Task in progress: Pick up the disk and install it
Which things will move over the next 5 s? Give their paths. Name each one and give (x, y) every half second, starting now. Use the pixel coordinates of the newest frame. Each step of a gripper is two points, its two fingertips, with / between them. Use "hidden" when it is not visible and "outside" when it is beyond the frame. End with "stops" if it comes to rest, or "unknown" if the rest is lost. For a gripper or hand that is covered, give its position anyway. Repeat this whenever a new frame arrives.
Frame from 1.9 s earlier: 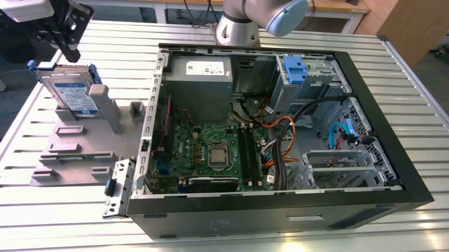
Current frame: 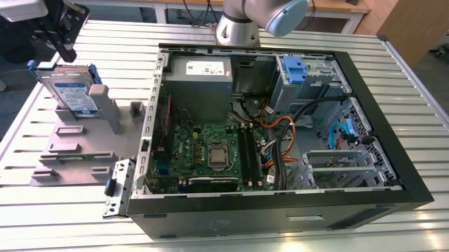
gripper: (81, 72)/(81, 72) (80, 72)/(80, 72) (79, 72)/(79, 72) (78, 72)/(78, 72) (77, 72)/(77, 72) (76, 72)/(76, 72) (75, 72)/(75, 72) stops

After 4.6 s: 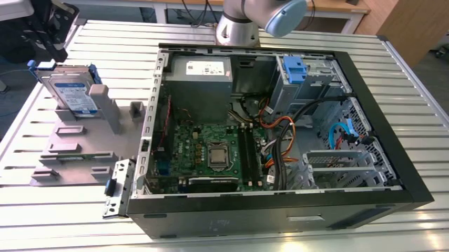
gripper: (72, 72)/(72, 72) (72, 72)/(71, 72) (71, 72)/(70, 72) (70, 72)/(69, 72) (69, 72)/(68, 72) (68, 72)/(68, 72) (67, 72)/(67, 72) (66, 72)/(66, 72) stops

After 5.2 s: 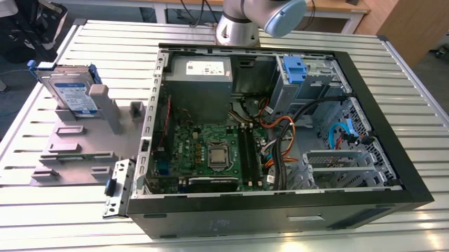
gripper: (63, 72)/(62, 72) (61, 72)/(61, 72) (60, 72)/(60, 72) (59, 72)/(59, 72) (58, 72)/(58, 72) (58, 72)/(57, 72) (57, 72)/(56, 72) (55, 72)/(55, 72) stops

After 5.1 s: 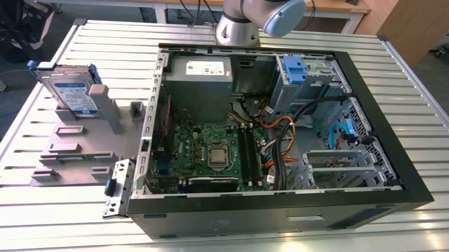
gripper: (52, 72)/(51, 72) (51, 72)/(50, 72) (50, 72)/(49, 72) (49, 72)/(48, 72) (48, 72)/(47, 72) (47, 73)/(46, 73) (46, 73)/(45, 73) (45, 73)/(44, 73) stops

